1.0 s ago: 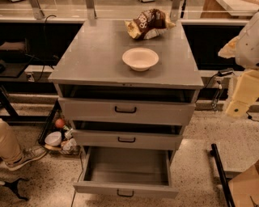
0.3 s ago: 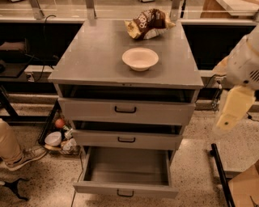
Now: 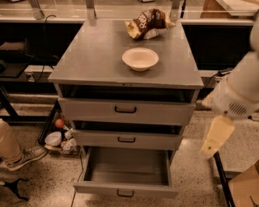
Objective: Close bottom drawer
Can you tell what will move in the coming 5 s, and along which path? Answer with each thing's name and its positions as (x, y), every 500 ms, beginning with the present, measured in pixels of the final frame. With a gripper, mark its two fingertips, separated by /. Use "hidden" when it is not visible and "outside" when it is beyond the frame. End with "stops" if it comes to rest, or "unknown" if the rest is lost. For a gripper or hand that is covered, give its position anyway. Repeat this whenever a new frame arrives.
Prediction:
robot gripper with yellow fingers: (206, 156)/(203, 148) (196, 179)/(195, 170) (191, 187)/(189, 178) (182, 190)/(181, 182) (165, 197)/(165, 190) (158, 202)/(159, 196) (151, 205)/(153, 200) (149, 205)/(149, 202) (149, 205)/(149, 203) (150, 205)/(150, 204) (154, 205)/(154, 205)

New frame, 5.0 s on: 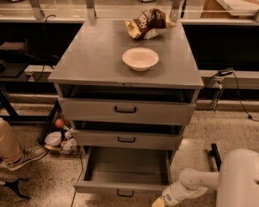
grey drawer with black handle: (126, 172) (126, 170) (126, 167) (126, 167) (126, 165) (127, 163) (127, 161) (127, 159) (127, 156) stops
robot gripper with yellow fingers: (154, 205)/(154, 205) (153, 205)/(152, 202) (152, 203)/(151, 199) (151, 201)/(150, 197) (148, 197)/(147, 193) (146, 193)/(144, 189) (145, 187)/(143, 183) (144, 181)/(142, 177) (142, 175)/(141, 171) (143, 170)/(143, 166) (144, 165)/(145, 161)

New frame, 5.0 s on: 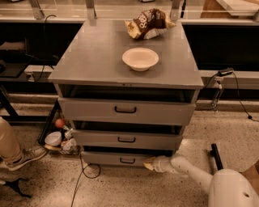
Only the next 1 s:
robot gripper with yellow fingers: (144, 165)/(145, 161) (151, 166)/(152, 162) (158, 167)/(158, 163)

